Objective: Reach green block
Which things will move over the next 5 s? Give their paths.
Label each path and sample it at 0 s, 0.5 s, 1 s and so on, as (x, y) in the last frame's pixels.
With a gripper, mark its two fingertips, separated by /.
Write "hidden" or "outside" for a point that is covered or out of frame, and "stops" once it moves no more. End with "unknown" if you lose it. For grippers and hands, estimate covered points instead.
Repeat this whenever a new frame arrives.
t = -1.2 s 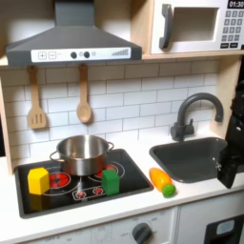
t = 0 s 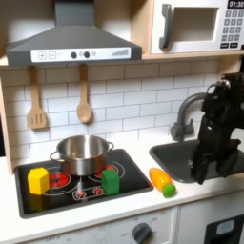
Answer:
gripper: (197, 179)/(217, 173) (171, 171)/(191, 165) (143, 162)/(162, 156) (124, 158)/(143, 153) (113, 158)/(132, 153) (106, 161)/(125, 156) (100, 165)/(119, 160) (98, 172)/(117, 167) (98, 180)/(117, 175) (100, 186)/(118, 180) (101, 189)/(119, 183)

